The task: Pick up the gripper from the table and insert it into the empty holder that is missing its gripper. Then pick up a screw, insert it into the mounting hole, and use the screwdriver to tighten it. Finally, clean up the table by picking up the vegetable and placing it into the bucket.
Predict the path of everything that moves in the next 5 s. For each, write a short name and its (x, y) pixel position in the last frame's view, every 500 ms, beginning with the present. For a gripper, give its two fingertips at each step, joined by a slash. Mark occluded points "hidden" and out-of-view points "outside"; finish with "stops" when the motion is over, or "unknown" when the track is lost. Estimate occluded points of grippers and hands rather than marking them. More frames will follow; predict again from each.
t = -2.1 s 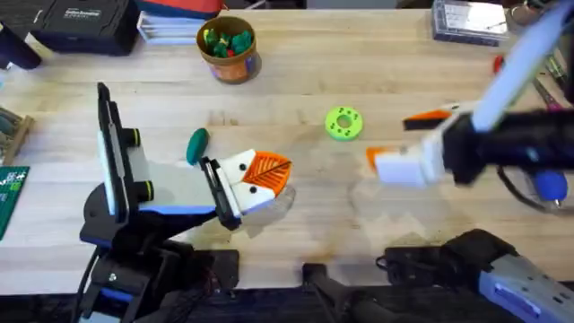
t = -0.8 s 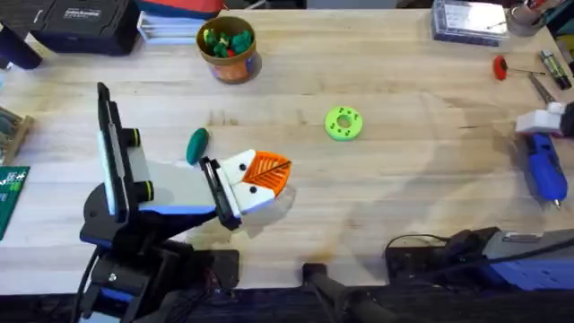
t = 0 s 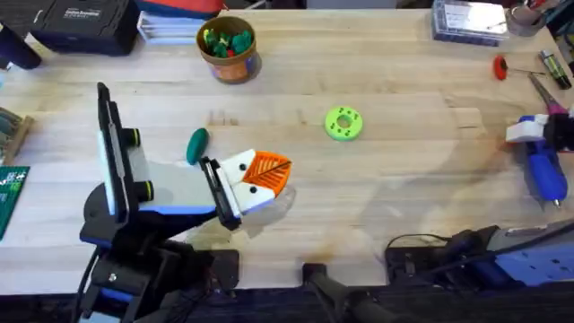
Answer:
blue electric screwdriver: (543, 161) (535, 157) (536, 123) (549, 74) (442, 33) (381, 41) (320, 49) (279, 59) (268, 74) (262, 81) (256, 85)
right gripper: (509, 145)/(556, 145) (519, 139)/(550, 142) (525, 105)/(553, 109) (551, 30)/(572, 38) (453, 2)/(481, 4) (384, 15)/(417, 10) (316, 27)/(352, 16) (267, 45)/(307, 28) (249, 71)/(291, 48) (243, 76)/(283, 55) (237, 83)/(276, 61)

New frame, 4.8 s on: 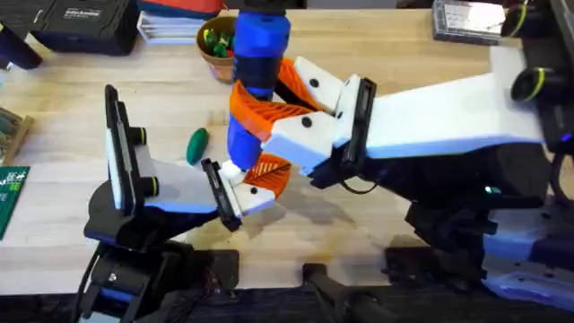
blue electric screwdriver: (257, 84) (256, 85) (256, 86) (255, 87) (255, 87) (263, 62) (332, 33) (368, 37) (373, 63) (377, 89) (377, 87)
left gripper: (290, 162)/(291, 166) (290, 162)/(291, 166) (290, 162)/(291, 166) (290, 162)/(291, 166) (290, 162)/(291, 166) (290, 162)/(291, 166) (290, 162)/(291, 166) (289, 162)/(292, 168) (287, 160)/(293, 171) (286, 159)/(294, 174) (269, 133)/(300, 176)
right gripper: (237, 83)/(276, 61) (237, 83)/(275, 62) (237, 83)/(275, 62) (237, 83)/(275, 62) (237, 83)/(275, 62) (246, 47)/(286, 32) (307, 14)/(338, 8) (340, 22)/(364, 18) (347, 56)/(367, 47) (353, 91)/(369, 77) (352, 84)/(378, 66)

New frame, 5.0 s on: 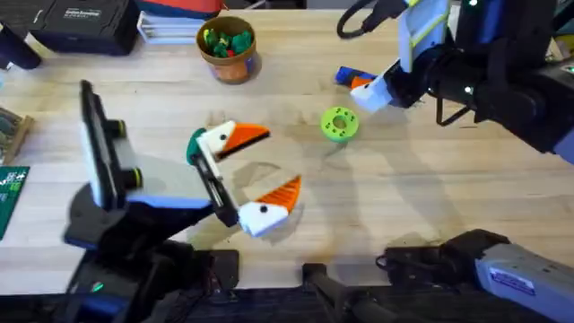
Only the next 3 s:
green toy cucumber: (197, 146) hidden (197, 146) (193, 125) (188, 103) (204, 69) (220, 39)
left gripper: (269, 133)/(300, 176) (154, 118)/(218, 121) (176, 137)/(216, 137) (176, 119)/(207, 119) (177, 101)/(198, 101) (193, 68)/(213, 66) (209, 38)/(230, 35)
right gripper: (352, 84)/(378, 66) (343, 88)/(375, 54) stops

